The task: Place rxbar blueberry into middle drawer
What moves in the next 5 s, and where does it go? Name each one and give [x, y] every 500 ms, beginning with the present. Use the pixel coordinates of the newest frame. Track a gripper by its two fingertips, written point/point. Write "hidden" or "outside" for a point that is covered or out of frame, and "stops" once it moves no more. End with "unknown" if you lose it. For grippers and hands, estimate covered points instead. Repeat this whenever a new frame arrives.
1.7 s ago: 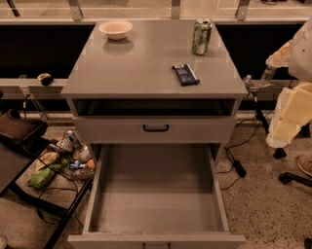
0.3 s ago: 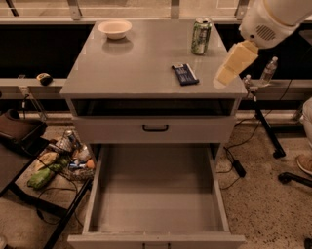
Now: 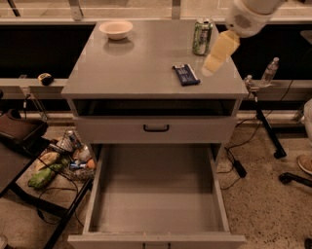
robot gripper with yellow fingers: [206, 74]/[220, 42] [195, 72]/[216, 41] [187, 70]/[214, 42] [177, 61]/[222, 35] [172, 58]/[225, 37] [171, 59]/[224, 44] [171, 64]/[224, 52] [173, 70]/[224, 60] [172, 74]/[221, 66] [172, 77]/[218, 70] [172, 77]/[215, 71]

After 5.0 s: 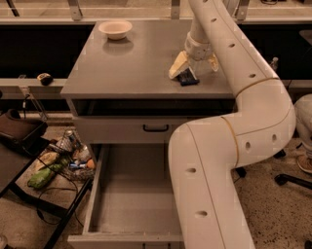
robot gripper with yellow fingers: [172, 77]/[215, 71] [174, 76]/[209, 71] [177, 76]/[202, 72] [179, 75]/[197, 73] stops

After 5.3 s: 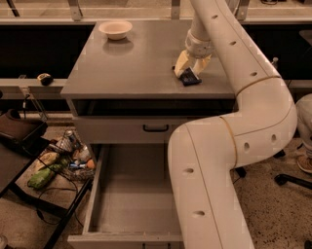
robot gripper with yellow fingers: [178, 76]/[196, 73] [174, 76]/[204, 72] [171, 77]/[213, 70] [170, 77]/[217, 70] [175, 77]/[213, 71] [182, 75]/[200, 73] stops

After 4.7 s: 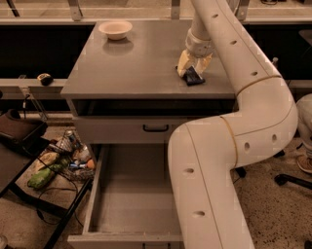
robot gripper with yellow fingers: [181, 75]/[199, 73] [181, 75]/[199, 73] [181, 75]/[199, 73] [175, 77]/[208, 72] [171, 78]/[216, 71] [174, 77]/[212, 71] [181, 75]/[203, 72] [182, 75]/[200, 72] stops

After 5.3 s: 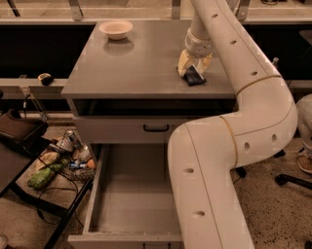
robot gripper with yellow fingers: [182, 75]/[200, 73] [182, 75]/[200, 73] [182, 75]/[200, 73] [181, 76]/[199, 73] [180, 76]/[198, 73] [180, 76]/[197, 73] [180, 76]/[197, 73] [180, 76]/[197, 73] [180, 76]/[197, 73] [178, 76]/[203, 72] [175, 77]/[210, 72]

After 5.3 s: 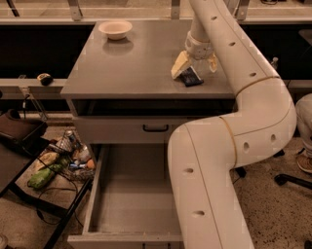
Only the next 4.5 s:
robot gripper with yellow fingers: [174, 77]/[214, 71] [177, 77]/[209, 72] [180, 76]/[204, 72] [182, 75]/[200, 73] [182, 75]/[200, 73] [182, 75]/[200, 73] [182, 76]/[201, 73] [167, 75]/[214, 67] [160, 67]/[211, 58] [161, 66]/[212, 58]

